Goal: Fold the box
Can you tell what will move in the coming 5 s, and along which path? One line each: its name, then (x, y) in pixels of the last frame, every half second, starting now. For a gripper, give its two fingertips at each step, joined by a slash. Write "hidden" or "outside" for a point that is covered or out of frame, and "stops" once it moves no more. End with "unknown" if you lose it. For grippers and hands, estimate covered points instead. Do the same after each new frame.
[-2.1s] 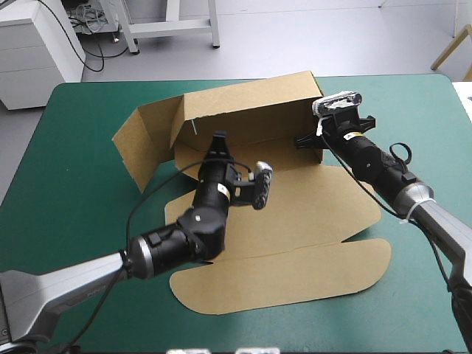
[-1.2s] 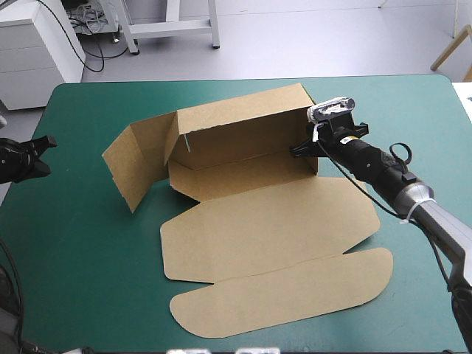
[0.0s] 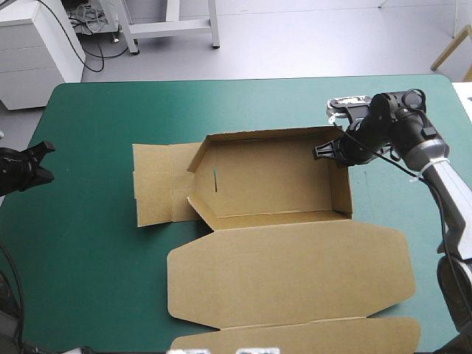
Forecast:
brown cardboard box: (281, 247) (282, 247) (280, 244) (280, 244) (280, 244) (280, 244) (280, 244) (281, 245) (277, 232) (259, 191) (243, 189)
left gripper: (54, 148)/(54, 177) (54, 148)/(54, 177) (54, 149)/(52, 179) (53, 150)/(52, 180) (53, 150)/(52, 180) (53, 150)/(52, 180) (53, 150)/(52, 180) (54, 150)/(53, 179) (56, 149)/(57, 176) (59, 150)/(60, 170) (58, 150)/(60, 166)
right gripper: (333, 159)/(340, 157) (329, 158)/(336, 156) (329, 153)/(334, 144) (330, 137)/(328, 115) (347, 141)/(344, 113) (335, 158)/(348, 139) (319, 172)/(353, 163) (320, 175)/(350, 173) (337, 159)/(344, 156) (341, 117)/(348, 114) (332, 114)/(339, 111)

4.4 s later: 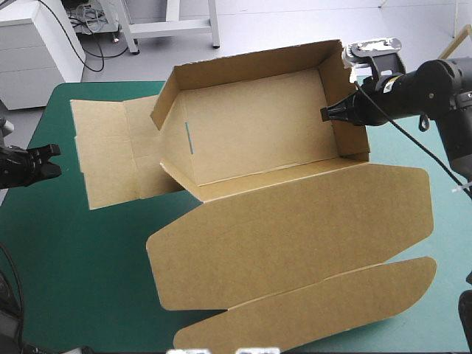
brown cardboard box: (264, 192) (248, 189) (231, 187) (230, 180) (254, 175) (260, 174) (268, 181) (269, 184) (258, 175) (249, 171) (243, 199)
left gripper: (59, 150)/(60, 171) (58, 150)/(60, 167) (58, 150)/(59, 164) (80, 143)/(81, 155) (142, 128)/(142, 134) (158, 112)/(159, 118) (187, 127)/(187, 133) (182, 126)/(183, 148) (180, 117)/(184, 141) (160, 115)/(162, 128) (168, 119)/(171, 128)
right gripper: (344, 118)/(351, 115) (334, 115)/(342, 112) (325, 112)/(333, 110) (319, 106)/(326, 103) (324, 104)/(331, 101) (325, 103)/(332, 100) (320, 108)/(327, 105) (313, 109)/(320, 106) (308, 108)/(316, 105) (308, 108)/(316, 105) (309, 126)/(316, 123)

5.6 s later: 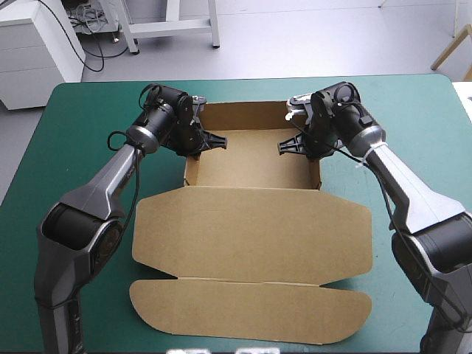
brown cardboard box: (251, 229) (251, 233) (251, 234) (251, 233) (251, 233) (251, 233) (251, 233) (252, 233) (275, 224) (325, 212) (411, 193)
left gripper: (192, 148)/(196, 154) (189, 151)/(205, 161) (187, 139)/(209, 149) (185, 118)/(207, 127) (146, 66)/(148, 94) (62, 105)/(63, 151) (58, 157)/(61, 203) (68, 208)/(74, 249) (59, 206)/(74, 249) (53, 204)/(74, 248) (52, 204)/(74, 248)
right gripper: (310, 156)/(316, 153) (304, 166)/(321, 159) (295, 157)/(321, 148) (289, 138)/(317, 128) (303, 124)/(305, 100) (300, 146)/(324, 134) (295, 158)/(327, 152) (291, 168)/(326, 164) (315, 151)/(332, 149) (369, 142)/(373, 140) (458, 140)/(459, 139)

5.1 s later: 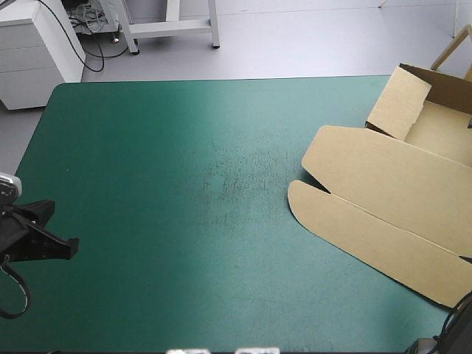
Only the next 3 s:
left gripper: (52, 204)/(74, 248) (48, 202)/(71, 245) (37, 204)/(64, 246) (25, 225)/(52, 274) (42, 254)/(66, 313) (57, 261)/(80, 319) (72, 267)/(94, 325)
right gripper: (471, 140)/(471, 139) outside (412, 108)/(421, 82) (349, 155)/(367, 132) (368, 226)/(386, 178) (377, 264)/(398, 210) (385, 302)/(409, 241)

